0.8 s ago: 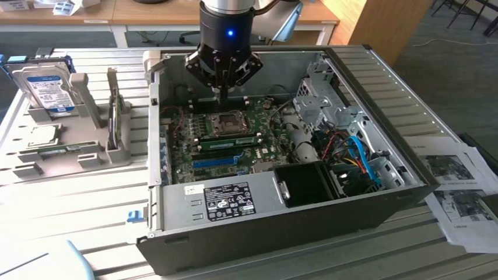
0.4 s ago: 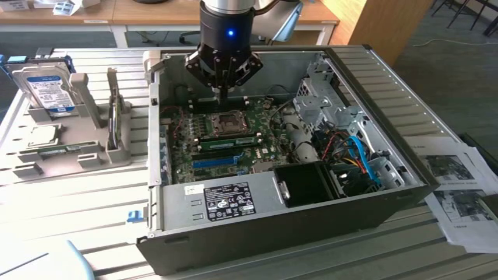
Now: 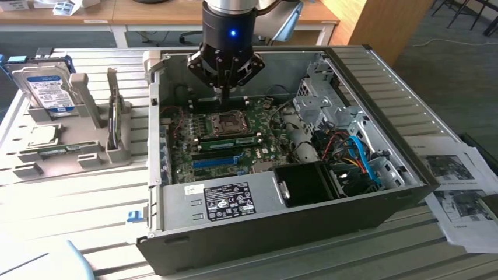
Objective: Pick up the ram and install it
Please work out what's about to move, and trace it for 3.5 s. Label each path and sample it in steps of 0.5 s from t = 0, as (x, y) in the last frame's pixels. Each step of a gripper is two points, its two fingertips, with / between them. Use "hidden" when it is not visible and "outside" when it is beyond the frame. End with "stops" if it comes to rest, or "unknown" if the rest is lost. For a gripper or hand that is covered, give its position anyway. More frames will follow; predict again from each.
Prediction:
black gripper: (223, 103)/(226, 103) (228, 102)/(231, 102) (232, 102)/(236, 102) (237, 104)/(240, 104) stops

